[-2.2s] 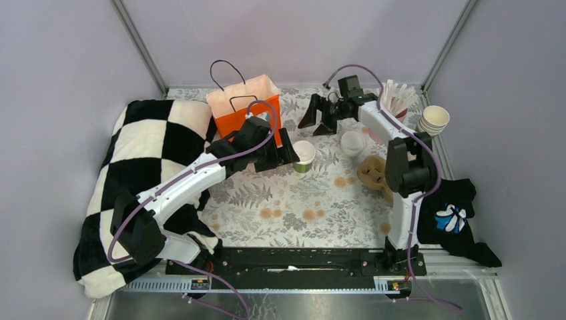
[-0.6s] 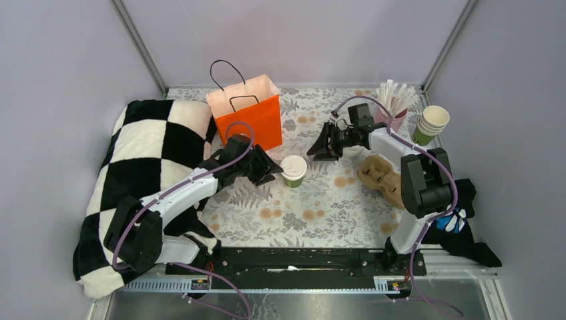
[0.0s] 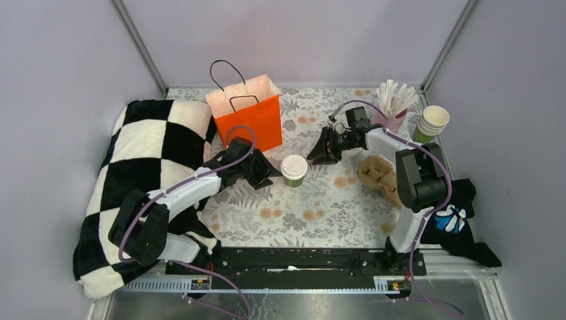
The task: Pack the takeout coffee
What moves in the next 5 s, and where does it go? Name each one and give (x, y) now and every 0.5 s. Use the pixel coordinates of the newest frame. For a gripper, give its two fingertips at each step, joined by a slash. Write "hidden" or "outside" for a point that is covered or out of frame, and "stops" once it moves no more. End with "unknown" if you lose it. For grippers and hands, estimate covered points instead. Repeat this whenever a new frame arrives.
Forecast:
robot's left gripper: (273, 182)/(280, 174) (272, 179)/(281, 170) (271, 180)/(282, 170) (271, 179)/(282, 170) (271, 179)/(281, 170) (270, 179)/(281, 171) (267, 177)/(281, 170) (254, 178)/(274, 170) (243, 166)/(265, 156) stops
robot's right gripper: (307, 159)/(312, 163) (307, 159)/(312, 163) (305, 160)/(310, 165) (305, 161)/(310, 165) (306, 164)/(309, 167) (305, 163)/(310, 167) (305, 161)/(312, 166) (310, 153)/(329, 158) (282, 160)/(304, 150) (284, 169)/(305, 157) (279, 166)/(300, 154)

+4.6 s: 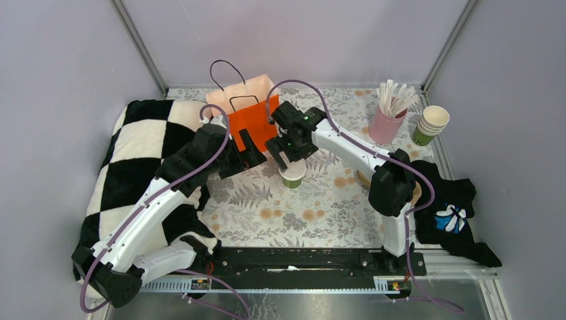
green coffee cup with white lid: (293, 171) (293, 171) (293, 171) (293, 170) (310, 148) (326, 127) (330, 123) stops
robot's left gripper: (242, 167)/(265, 158) (242, 167)/(265, 158) (242, 168)/(265, 158) (243, 167)/(265, 157) (243, 168)/(266, 158) (247, 166)/(270, 158) (249, 162)/(273, 157) (257, 155)/(279, 149) (268, 153)/(287, 147) (266, 157)/(285, 151) (268, 161)/(288, 154)
robot's right gripper: (283, 170)/(303, 158) (280, 167)/(301, 155) (284, 173)/(304, 161) (284, 170)/(303, 160) (299, 150)/(318, 142) (321, 118)/(342, 115) (320, 114)/(343, 111) (347, 153)/(369, 150) (383, 180)/(397, 184) (368, 176)/(382, 181) (361, 167)/(372, 171)

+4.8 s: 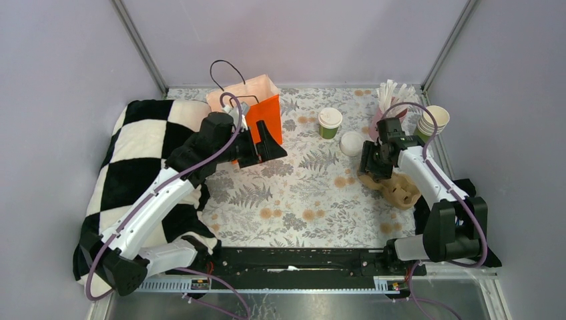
cardboard cup carrier: (388, 180) (388, 181) (388, 182) (389, 182) (389, 181) (389, 178) (376, 169) (353, 161) (336, 164) (325, 165) (323, 160)
robot's left gripper: (267, 159)/(286, 153) (268, 160)/(289, 154) (269, 160)/(289, 154) (269, 158)/(289, 153) (269, 158)/(289, 153) (268, 159)/(288, 153) (272, 159)/(291, 153) (298, 154)/(316, 153) (307, 151)/(321, 151) (310, 152)/(316, 152) (310, 152)/(310, 152)
robot's right gripper: (360, 174)/(373, 177) (362, 158)/(370, 163) (364, 159)/(369, 163) (365, 160)/(368, 162) (369, 155)/(372, 157) (371, 154)/(374, 155) (367, 145)/(369, 146) (330, 137)/(332, 138) (316, 138)/(318, 140) (315, 139)/(317, 140) (311, 136)/(321, 145)

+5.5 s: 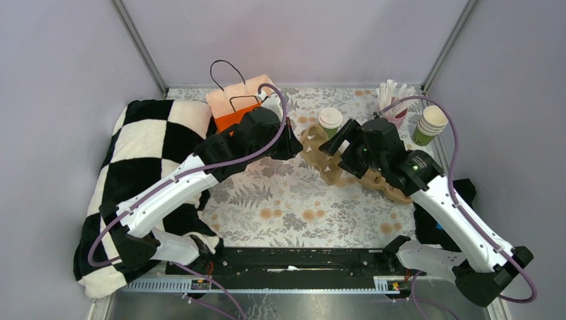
orange paper bag: (247, 119) (247, 119) (247, 119) (247, 119) (247, 119) (247, 119) (248, 121) (255, 128) (285, 162) (284, 156) (283, 153)
cardboard cup carrier: (322, 155) (322, 154) (322, 155) (327, 158) (339, 152) (334, 137) (328, 138) (327, 156) (337, 247) (341, 267) (340, 265)
robot's left gripper: (302, 147)/(302, 147) (301, 146)/(301, 146) (301, 146)/(301, 146) (290, 147)/(306, 148) (208, 99)/(237, 90) (193, 87)/(217, 77) (220, 79)/(221, 79) (252, 96)/(252, 96) (272, 138)/(272, 138) (257, 129)/(257, 129) (253, 125)/(253, 125)
robot's right gripper: (321, 147)/(338, 162) (318, 147)/(330, 159) (317, 149)/(325, 157) (319, 152)/(327, 159) (346, 152)/(358, 155) (331, 130)/(343, 129) (328, 136)/(340, 134) (321, 138)/(332, 134) (325, 158)/(333, 154) (339, 190)/(362, 190) (351, 229)/(373, 230)

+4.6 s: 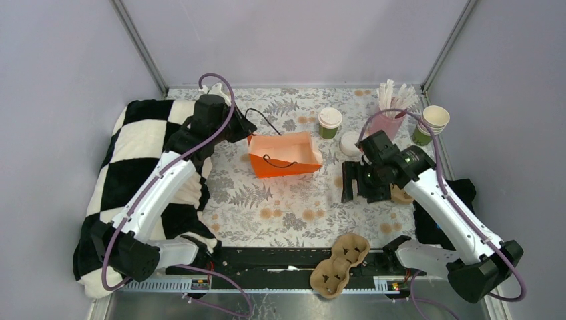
cardboard cup carrier: (340, 265) (340, 265) (337, 263) (332, 246) (350, 175) (327, 128) (320, 125) (317, 126) (309, 127) (305, 128) (291, 140)
robot's left gripper: (255, 127)/(255, 127) (253, 125)/(253, 125) (248, 121)/(248, 121) (248, 122)/(248, 122) (255, 118)/(255, 118) (267, 122)/(267, 122) (261, 125)/(261, 125) (264, 124)/(264, 124) (270, 130)/(270, 130) (271, 127)/(271, 127) (265, 126)/(265, 126)
robot's right gripper: (343, 200)/(366, 201) (350, 230)/(368, 230) (349, 240)/(362, 239) (353, 235)/(353, 235) (369, 151)/(369, 151) (358, 99)/(358, 99) (337, 110)/(338, 110) (349, 100)/(350, 100) (325, 106)/(326, 106) (327, 98)/(327, 98) (305, 119)/(305, 119)

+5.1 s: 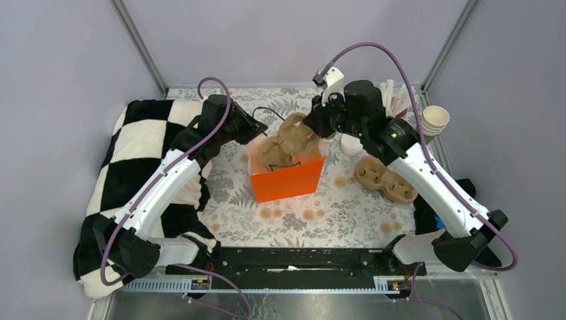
cardboard cup carrier: (288, 141) (289, 142) (286, 143) (282, 143) (281, 143) (279, 145) (278, 147) (281, 142) (283, 146) (280, 150) (279, 150)
robot's left gripper: (265, 126)/(265, 126) (266, 128)/(266, 128) (257, 130)/(272, 117) (225, 139)/(249, 126) (218, 176)/(229, 169) (238, 177)/(246, 172) (239, 178)/(246, 172) (237, 178)/(245, 173) stops
robot's right gripper: (304, 119)/(304, 119) (312, 123)/(313, 124) (309, 126)/(310, 126) (308, 125)/(308, 125) (306, 124)/(307, 124) (303, 126)/(303, 126) (302, 126)/(302, 126) (302, 123)/(302, 123) (300, 123)/(301, 123) (297, 130)/(297, 130) (293, 131)/(306, 132)

